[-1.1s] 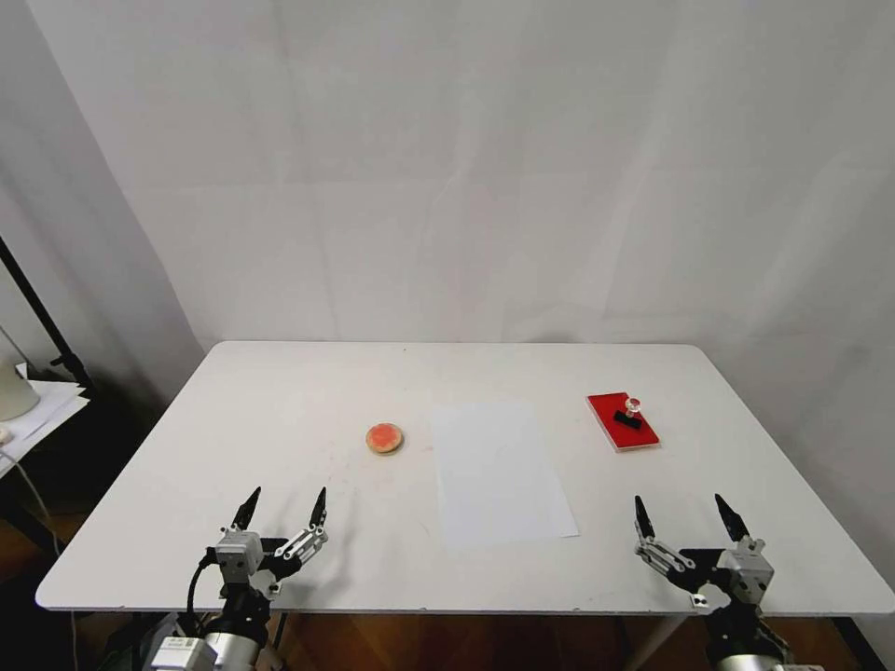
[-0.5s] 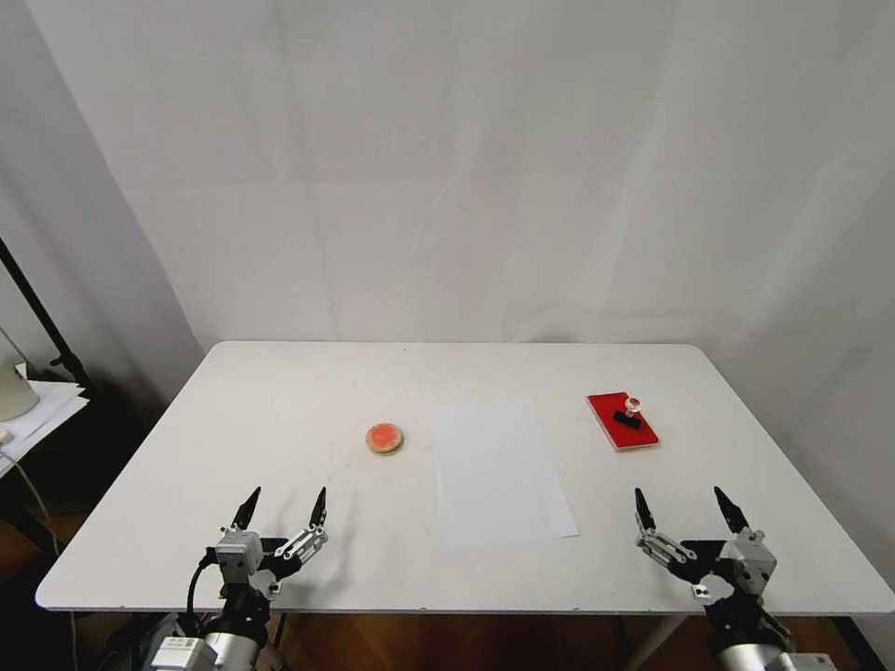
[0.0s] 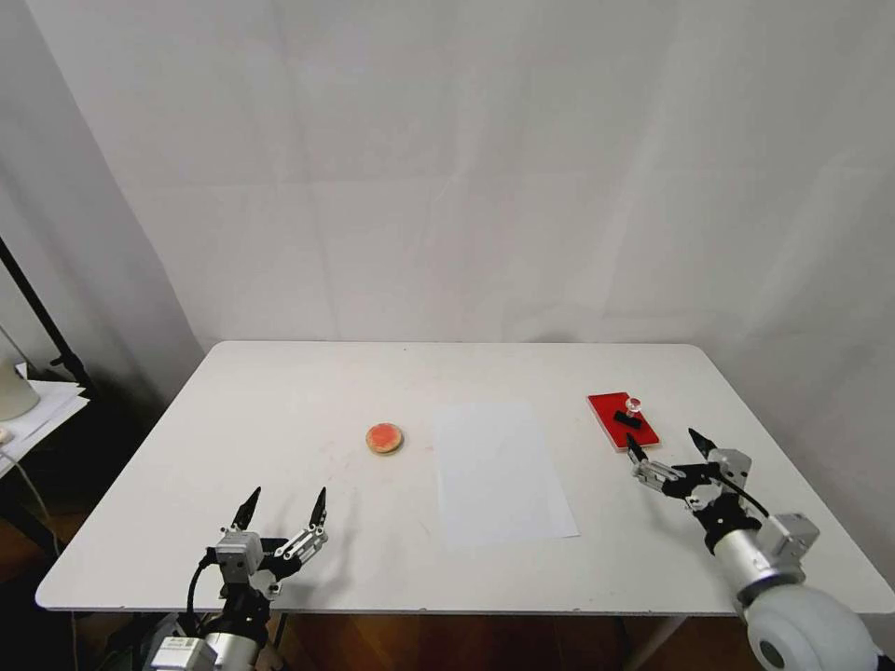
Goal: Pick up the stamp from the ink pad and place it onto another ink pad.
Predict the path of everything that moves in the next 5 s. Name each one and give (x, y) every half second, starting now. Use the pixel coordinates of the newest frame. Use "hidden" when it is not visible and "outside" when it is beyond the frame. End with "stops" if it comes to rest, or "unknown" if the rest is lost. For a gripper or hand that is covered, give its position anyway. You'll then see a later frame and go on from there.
stamp with clear knob and black base: (629, 414) (629, 414) (629, 414) (628, 414) (626, 413) (584, 386) (528, 384) (496, 406) (473, 407) (434, 383) (413, 399)
robot's right gripper: (663, 436) (633, 417) (636, 418) (635, 414) (634, 417) (600, 372) (527, 381) (499, 410) (497, 417) (435, 384) (385, 410)

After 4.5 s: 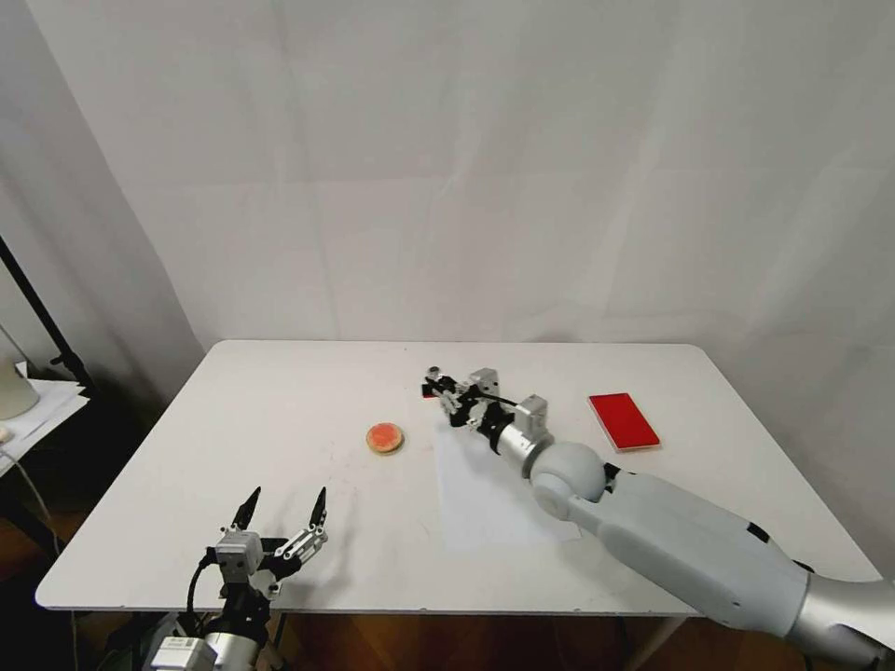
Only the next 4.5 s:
stamp with clear knob and black base: (434, 383) (413, 399) (392, 414) (379, 424) stops
robot's right gripper: (435, 384) (385, 410) (386, 419) (389, 424) (390, 426) (389, 429) (499, 434) (677, 487) (687, 522) (683, 522)

